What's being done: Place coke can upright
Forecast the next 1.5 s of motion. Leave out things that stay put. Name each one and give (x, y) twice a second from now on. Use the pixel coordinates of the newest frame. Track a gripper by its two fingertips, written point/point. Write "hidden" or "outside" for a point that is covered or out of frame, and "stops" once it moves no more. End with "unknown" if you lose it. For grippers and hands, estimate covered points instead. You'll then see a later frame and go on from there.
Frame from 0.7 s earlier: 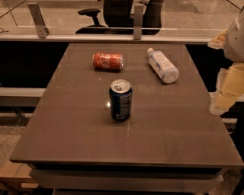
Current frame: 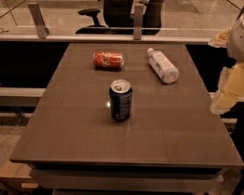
red coke can: (108, 61) (109, 56) (111, 53) (112, 48)
robot gripper: (209, 43)/(215, 111) (211, 41)/(218, 110) (212, 46)/(222, 113) (205, 50)/(220, 113)

